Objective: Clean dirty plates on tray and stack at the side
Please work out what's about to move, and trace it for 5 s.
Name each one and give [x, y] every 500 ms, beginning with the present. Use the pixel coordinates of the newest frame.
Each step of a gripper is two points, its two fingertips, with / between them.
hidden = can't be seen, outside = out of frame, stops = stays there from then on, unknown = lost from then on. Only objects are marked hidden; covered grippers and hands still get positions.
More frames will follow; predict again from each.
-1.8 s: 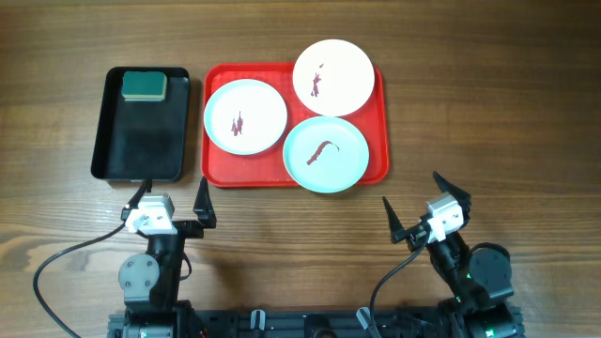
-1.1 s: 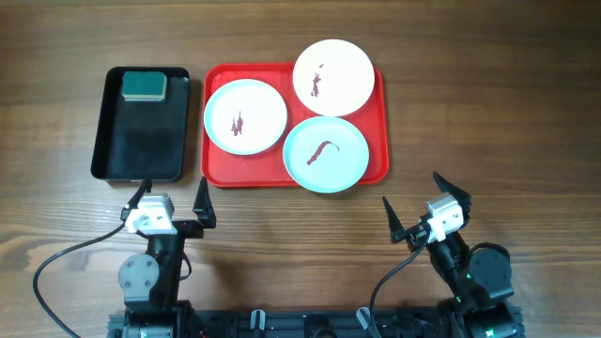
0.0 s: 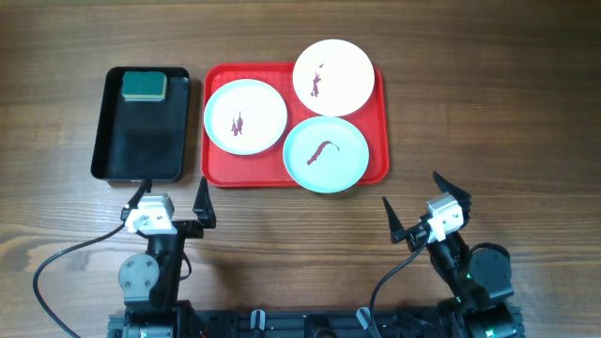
robot's left gripper: [150, 179]/[201, 179] [150, 179]/[201, 179] [150, 179]/[201, 179] [150, 179]/[201, 179] [148, 179]/[198, 177] [136, 168]/[190, 168] [131, 151]/[186, 140] [170, 142]/[216, 128] [132, 131]/[164, 97] [118, 103]/[130, 75] [124, 74]/[148, 60]
robot's right gripper: [385, 198]/[432, 174] [385, 198]/[432, 174] [385, 198]/[432, 174] [385, 198]/[432, 174] [380, 202]/[424, 176] [387, 199]/[436, 167] [379, 165]/[426, 134] [355, 137]/[397, 118] [353, 125]/[396, 118] [359, 116]/[403, 121] [360, 121]/[403, 129]

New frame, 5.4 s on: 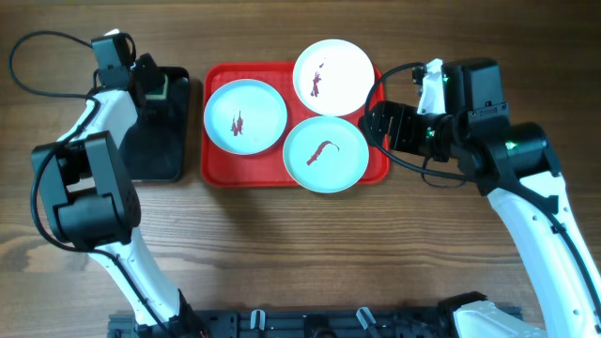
green and yellow sponge: [146, 85] [146, 89] hidden [156, 91] [155, 92] [157, 95] [159, 103] [158, 112] [158, 121] [158, 122] [153, 122]
robot's left gripper: [126, 78]/[152, 67] [128, 82]/[157, 73] [129, 107]/[168, 95] [124, 101]/[155, 86] [126, 102]/[146, 79] [144, 97]/[156, 69] [143, 122]/[163, 92] [149, 135]/[165, 120] [133, 114]/[143, 106] [145, 119]/[165, 104] [145, 110]/[170, 102]

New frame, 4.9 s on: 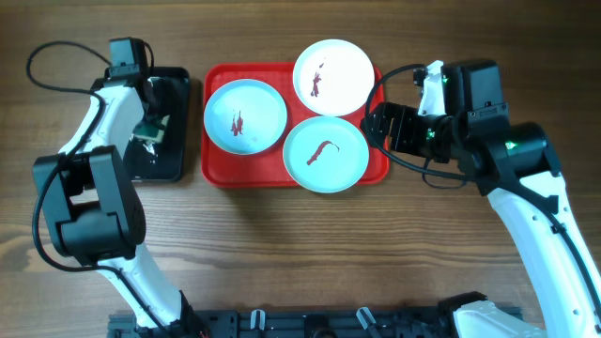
green and yellow sponge: [152, 124] [158, 115] hidden hidden hidden hidden hidden hidden [147, 118] [143, 117] [139, 115]
robot's left gripper: [143, 113]/[173, 102] [158, 107]/[158, 107] [159, 110]/[159, 110] [162, 114]/[162, 114] [160, 112]/[160, 112] [160, 112]/[160, 112] [160, 112]/[160, 112] [160, 112]/[160, 112] [148, 114]/[175, 103] [133, 102]/[172, 101] [119, 82]/[155, 96]

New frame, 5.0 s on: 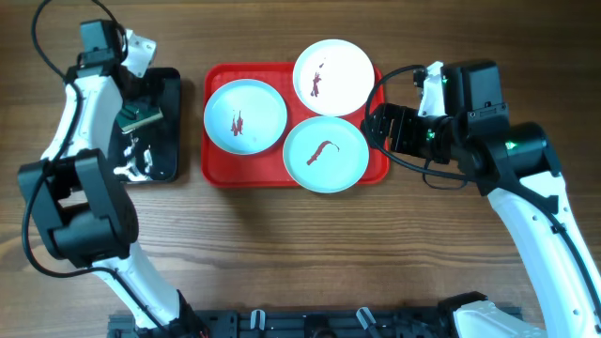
green and yellow sponge: [139, 115] [142, 114] [146, 124] [145, 126] [145, 125] [145, 124] [147, 122] [147, 120] stops
robot's left gripper: [119, 82]/[155, 96] [124, 97]/[153, 112] [133, 115]/[156, 116] [125, 122]/[158, 112] [126, 113]/[160, 116] [132, 119]/[163, 122] [140, 125]/[162, 127] [135, 121]/[163, 120] [139, 117]/[157, 115] [148, 117]/[149, 117] [133, 123]/[164, 115]

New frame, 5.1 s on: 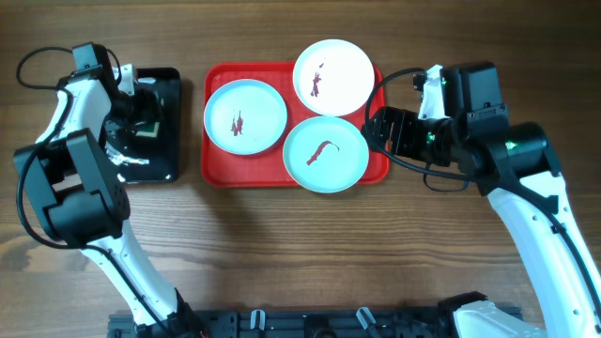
green and yellow sponge: [147, 117] [145, 116] [145, 113] [142, 113] [137, 114] [140, 106] [143, 101] [153, 97] [184, 87] [214, 81] [222, 92]
robot's left gripper: [133, 123]/[165, 115] [136, 116]/[159, 111] [131, 112]/[161, 109] [146, 113]/[148, 113] [143, 113]/[144, 113] [136, 98]/[137, 98] [149, 97]/[149, 97] [155, 96]/[155, 96] [186, 81]/[186, 81] [226, 84]/[226, 84] [227, 89]/[228, 89]
robot's right gripper: [363, 129]/[407, 138] [364, 129]/[408, 138] [364, 129]/[409, 138] [366, 129]/[410, 138] [366, 128]/[410, 137] [365, 127]/[410, 136] [318, 103]/[345, 109] [280, 105]/[302, 108] [281, 101]/[297, 103] [279, 110]/[290, 111] [284, 113]/[285, 113]

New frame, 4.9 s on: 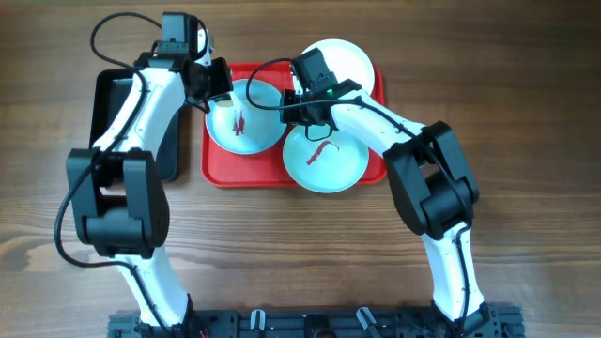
green and yellow sponge: [221, 88] [229, 105] [239, 118] [245, 128] [244, 135] [244, 130] [236, 117] [235, 120] stops
robot's left gripper: [227, 86]/[227, 85] [236, 104]/[236, 104] [243, 120]/[243, 120] [242, 129]/[243, 129] [238, 131]/[239, 131] [253, 125]/[253, 125] [231, 118]/[232, 117] [217, 122]/[241, 118] [218, 123]/[239, 119] [220, 124]/[238, 122] [217, 120]/[236, 118]

